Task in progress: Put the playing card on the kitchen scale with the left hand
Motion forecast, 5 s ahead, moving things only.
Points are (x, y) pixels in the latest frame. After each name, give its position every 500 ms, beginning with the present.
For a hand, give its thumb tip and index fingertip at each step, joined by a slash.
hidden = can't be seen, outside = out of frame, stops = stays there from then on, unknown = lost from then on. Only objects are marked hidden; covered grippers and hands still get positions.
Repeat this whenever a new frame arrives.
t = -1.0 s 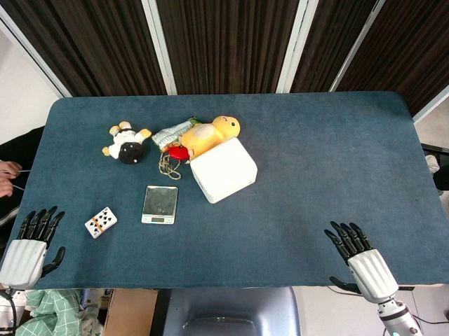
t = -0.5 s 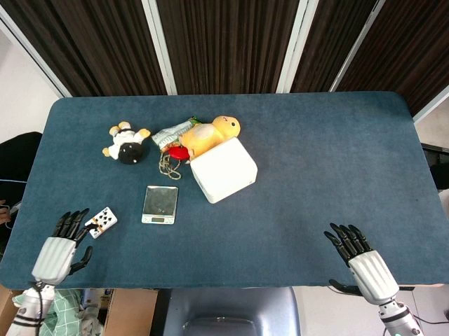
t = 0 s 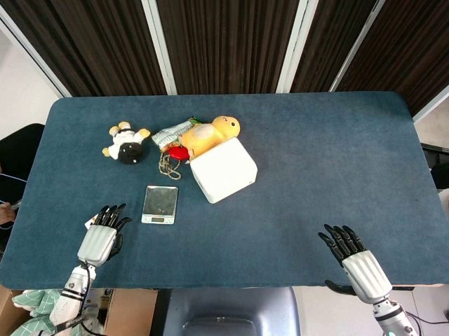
banded deck of playing cards: (101, 222) (101, 222) (101, 222) (101, 222) (101, 222) (101, 222) (101, 222) (101, 223) (103, 220) (108, 210) (141, 205)
left robot hand: (120, 234)/(130, 220) (128, 233)/(138, 218) (130, 232)/(140, 218) (133, 234)/(145, 220) (133, 234)/(145, 220) (133, 232)/(145, 212) (112, 234)/(117, 203) (95, 234)/(99, 207) (100, 230)/(105, 209) (105, 220)/(109, 198) (137, 216)/(143, 193)

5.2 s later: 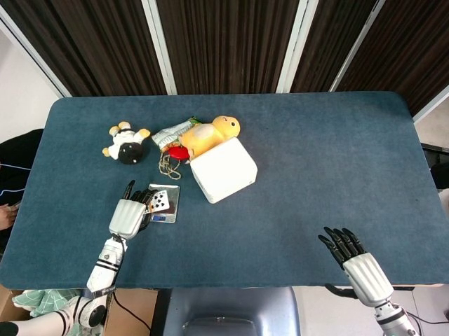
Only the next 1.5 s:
left robot hand: (150, 214)/(156, 190) (156, 216)/(163, 192) (154, 213)/(158, 181) (106, 228)/(109, 194)

